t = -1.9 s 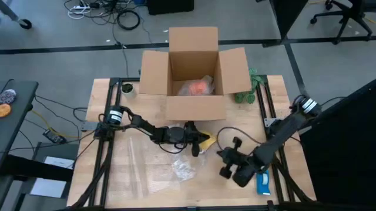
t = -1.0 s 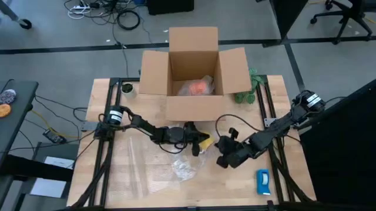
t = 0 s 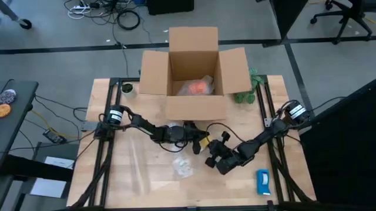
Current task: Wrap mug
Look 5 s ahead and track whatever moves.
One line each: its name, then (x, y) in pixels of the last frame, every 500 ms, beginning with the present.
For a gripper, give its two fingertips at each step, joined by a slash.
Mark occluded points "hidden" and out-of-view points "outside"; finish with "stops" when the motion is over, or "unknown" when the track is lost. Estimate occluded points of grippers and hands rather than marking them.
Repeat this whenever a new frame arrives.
yellow mug: (202, 141) (204, 142) (202, 141) (203, 142) (203, 142) (204, 141) (203, 140) (202, 140) (202, 141) (198, 139) (195, 135)
clear bubble wrap sheet: (165, 160) (167, 161) (165, 161) (164, 164) (163, 167) (163, 167) (160, 169) (157, 171) stops
left gripper: (209, 132)/(209, 135) (210, 134)/(209, 137) (209, 133)/(209, 135) (209, 133)/(209, 136) (210, 133)/(209, 136) (210, 132)/(209, 135) (209, 132)/(209, 134) (209, 132)/(209, 134) (210, 135)/(209, 137) (204, 139)/(204, 141) (198, 141)/(198, 143)
right gripper: (207, 147)/(209, 144) (216, 151)/(217, 149) (206, 148)/(208, 144) (209, 147)/(211, 143) (211, 146)/(213, 142) (212, 147)/(214, 143) (208, 146)/(211, 140) (213, 145)/(216, 139) (219, 144)/(223, 138) (211, 142)/(216, 132) (205, 137)/(209, 127)

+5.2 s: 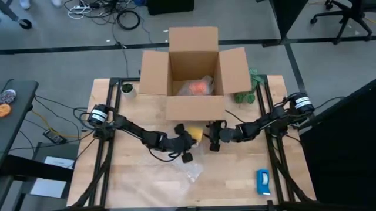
yellow mug: (193, 134) (191, 131) (189, 133) (188, 136) (186, 139) (187, 142) (188, 139) (188, 138) (188, 138) (189, 137) (191, 137)
left gripper: (196, 140)/(196, 142) (189, 137)/(190, 139) (184, 140)/(185, 142) (180, 143)/(180, 146) (175, 147)/(176, 149) (175, 149)/(176, 154) (181, 149)/(182, 154) (189, 149)/(190, 152) (194, 143)/(194, 145) (194, 132)/(194, 134) (194, 126)/(194, 128)
right gripper: (203, 134)/(206, 125) (201, 130)/(203, 128) (198, 131)/(200, 130) (196, 134)/(198, 132) (193, 136)/(195, 134) (193, 137)/(194, 136) (192, 138)/(194, 136) (192, 142)/(194, 140) (198, 148)/(199, 143) (199, 149)/(201, 143) (196, 145)/(198, 141)

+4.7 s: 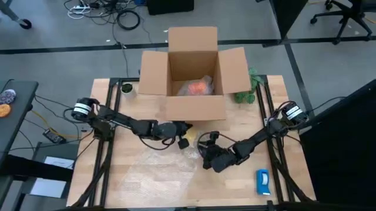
yellow mug: (190, 137) (192, 137) (192, 137) (192, 138) (192, 140) (192, 142) (190, 147) (188, 146) (190, 135) (193, 126) (190, 127)
clear bubble wrap sheet: (162, 168) (162, 169) (162, 169) (162, 169) (162, 169) (162, 170) (163, 172) (167, 172) (176, 166) (185, 161) (181, 161)
left gripper: (193, 124)/(193, 126) (196, 128)/(196, 130) (196, 128)/(196, 130) (196, 128)/(196, 130) (196, 130)/(196, 131) (196, 132)/(196, 134) (195, 139)/(195, 141) (192, 144)/(192, 146) (183, 147)/(183, 150) (173, 148)/(174, 151) (169, 148)/(170, 151)
right gripper: (198, 147)/(200, 141) (195, 144)/(197, 140) (203, 146)/(206, 143) (198, 143)/(200, 139) (203, 144)/(205, 140) (206, 145)/(208, 141) (198, 148)/(199, 138) (192, 144)/(192, 136) (194, 133)/(195, 128) (197, 126)/(198, 123) (193, 125)/(194, 123)

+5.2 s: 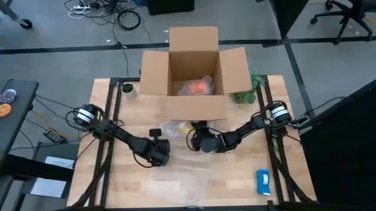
yellow mug: (189, 128) (186, 125) (180, 134) (182, 134) (183, 134) (186, 132) (186, 131) (185, 130) (181, 130) (176, 126) (175, 124)
clear bubble wrap sheet: (180, 161) (177, 159) (169, 161) (168, 161) (167, 161) (166, 161) (165, 161) (164, 162) (163, 162) stops
left gripper: (167, 148)/(168, 151) (165, 145)/(166, 147) (160, 144)/(161, 146) (160, 144)/(161, 146) (160, 144)/(161, 146) (157, 147)/(158, 149) (155, 148)/(156, 151) (153, 149)/(154, 151) stops
right gripper: (191, 124)/(193, 123) (189, 121)/(191, 120) (183, 136)/(184, 134) (187, 139)/(187, 132) (190, 146)/(195, 138) (196, 132)/(201, 127) (195, 130)/(200, 126) (193, 132)/(197, 130) (186, 132)/(189, 131) (180, 126)/(182, 125) (178, 124)/(180, 123)

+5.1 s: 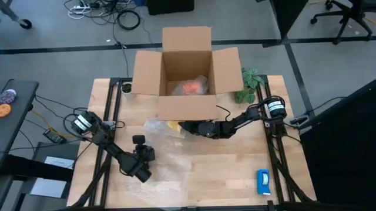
yellow mug: (175, 124) (176, 125) (178, 127) (180, 131) (182, 139) (183, 141) (183, 142) (183, 144) (184, 145) (186, 148) (182, 145)
clear bubble wrap sheet: (161, 162) (166, 162) (171, 162) (179, 161) (200, 166) (203, 168) (203, 168) stops
left gripper: (152, 151)/(153, 153) (153, 155)/(154, 157) (154, 159)/(155, 161) (160, 156)/(160, 158) (173, 135)/(174, 137) (182, 138)/(182, 139) (183, 140)/(183, 142) (184, 142)/(185, 144) (187, 148)/(187, 150) (193, 154)/(193, 156) (177, 148)/(177, 150)
right gripper: (178, 124)/(180, 123) (180, 129)/(182, 127) (181, 133)/(185, 131) (186, 141)/(189, 138) (190, 143)/(191, 140) (190, 144)/(192, 141) (194, 142)/(195, 139) (198, 141)/(199, 137) (201, 145)/(202, 143) (196, 142)/(196, 141) (192, 147)/(192, 145)

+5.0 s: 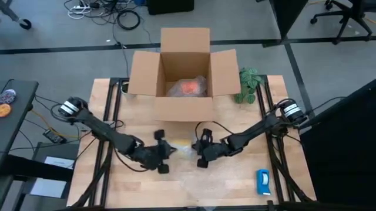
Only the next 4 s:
yellow mug: (182, 145) (181, 147) (180, 147) (180, 145) (179, 147) (181, 151) (180, 155) (177, 158) (178, 159)
clear bubble wrap sheet: (201, 171) (196, 170) (197, 168) (197, 167) (197, 166) (200, 165) (202, 162) (197, 159) (192, 160)
left gripper: (177, 148)/(177, 150) (176, 143)/(177, 145) (179, 143)/(179, 145) (177, 142)/(178, 144) (184, 145)/(185, 147) (189, 153)/(190, 155) (190, 159)/(190, 161) (175, 149)/(176, 152) (166, 143)/(168, 145)
right gripper: (192, 147)/(192, 145) (185, 151)/(186, 148) (184, 144)/(184, 141) (183, 144)/(183, 142) (205, 155)/(206, 153) (194, 150)/(195, 148) (184, 144)/(185, 142) (179, 150)/(179, 149) (184, 158)/(184, 156)

